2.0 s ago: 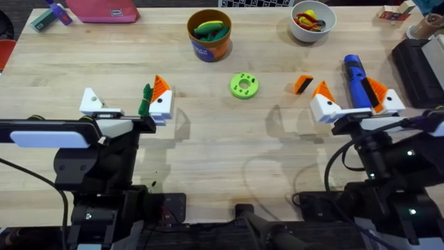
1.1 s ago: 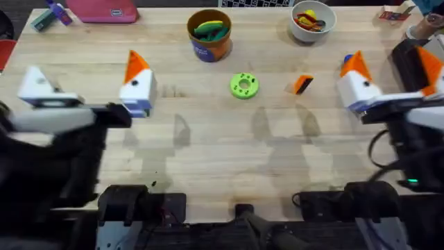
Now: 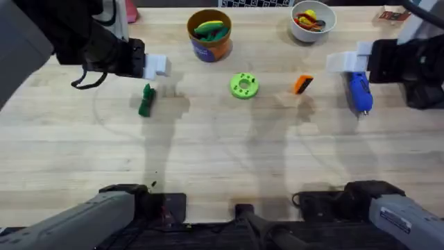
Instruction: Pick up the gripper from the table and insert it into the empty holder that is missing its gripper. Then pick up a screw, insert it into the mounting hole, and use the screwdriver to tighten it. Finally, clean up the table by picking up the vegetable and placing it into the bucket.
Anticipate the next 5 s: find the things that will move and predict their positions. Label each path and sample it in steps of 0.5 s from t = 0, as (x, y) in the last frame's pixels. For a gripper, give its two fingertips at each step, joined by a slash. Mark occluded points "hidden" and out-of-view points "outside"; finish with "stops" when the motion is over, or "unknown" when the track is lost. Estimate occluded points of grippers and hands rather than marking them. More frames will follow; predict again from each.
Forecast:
left gripper: (166, 74)/(134, 63) (155, 94)/(127, 79) (149, 102)/(133, 90) (145, 101)/(135, 90) (146, 87)/(131, 76) (147, 73)/(128, 63) (148, 62)/(121, 53) (146, 29)/(99, 24) (111, 42)/(21, 45) (144, 46)/(59, 47) (167, 57)/(87, 54)

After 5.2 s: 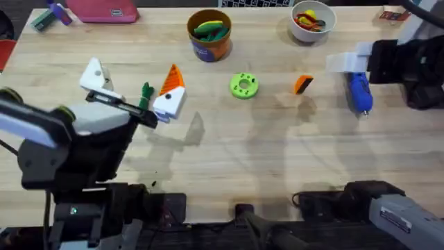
left gripper: (173, 63)/(94, 58) (195, 90)/(125, 72) (225, 135)/(173, 90) (226, 141)/(178, 95) (228, 147)/(184, 99) stops
right gripper: (329, 69)/(364, 68) (329, 69)/(364, 68) (329, 69)/(364, 68) (329, 69)/(364, 68) (329, 69)/(364, 68) (329, 69)/(364, 68) (329, 69)/(364, 68) (323, 71)/(360, 70) (308, 72)/(349, 72) (297, 76)/(333, 77) (291, 82)/(318, 85)

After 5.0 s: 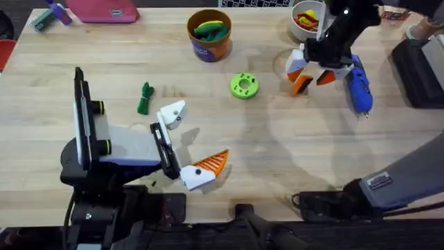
orange gripper finger with black pad: (302, 85) (293, 77) (284, 69) (275, 60) (255, 76) (236, 91) (217, 99) (209, 102) (205, 112) (205, 119) (201, 116)
right gripper: (291, 82)/(318, 85) (285, 75)/(305, 79) (278, 68)/(292, 73) (271, 60)/(279, 67) (259, 77)/(263, 83) (246, 93)/(247, 99) (229, 99)/(230, 104) (220, 100)/(223, 107) (217, 108)/(221, 116) (217, 114)/(221, 122) (213, 111)/(218, 120)

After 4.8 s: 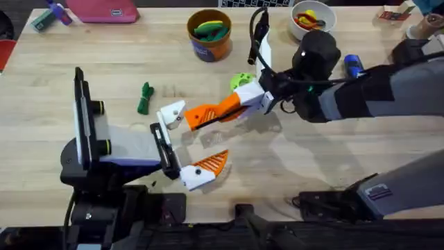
orange gripper finger with black pad: (202, 117) (199, 116) (193, 115) (187, 114) stops
left gripper: (228, 149)/(185, 100) (228, 149)/(185, 100) (228, 149)/(185, 100) (228, 149)/(185, 100) (228, 147)/(184, 99) (228, 147)/(184, 99) (229, 149)/(210, 109) stops
right gripper: (214, 111)/(219, 120) (211, 111)/(216, 120) (205, 110)/(210, 119) (198, 109)/(203, 117) (194, 108)/(198, 117) (194, 108)/(198, 117) (188, 99)/(202, 117) (214, 80)/(236, 94) (240, 61)/(271, 71) (266, 42)/(305, 48) (255, 65)/(287, 65)

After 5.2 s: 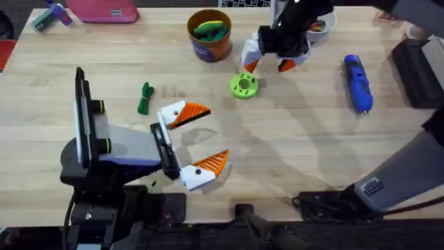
small black screw: (253, 81) (253, 81) (253, 81) (253, 81) (253, 81) (253, 81) (253, 81) (246, 60) (239, 40) hidden hidden
right gripper: (250, 74)/(280, 72) (250, 78)/(273, 76) (247, 82)/(267, 79) (248, 83)/(263, 81) (249, 83)/(258, 81) (251, 82)/(255, 83) (251, 82)/(255, 82) (245, 60)/(249, 60) (238, 38)/(243, 38) (201, 61)/(205, 60) (179, 90)/(183, 89)

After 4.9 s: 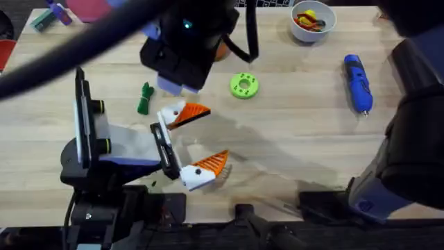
right gripper: (180, 87)/(184, 85) (176, 104)/(180, 103) (174, 108)/(179, 107) (174, 110)/(178, 108) (174, 110)/(178, 109) (173, 112)/(178, 109) (172, 115)/(178, 108) (173, 118)/(186, 100) (189, 103)/(205, 89) (236, 98)/(261, 87) (283, 76)/(312, 69)

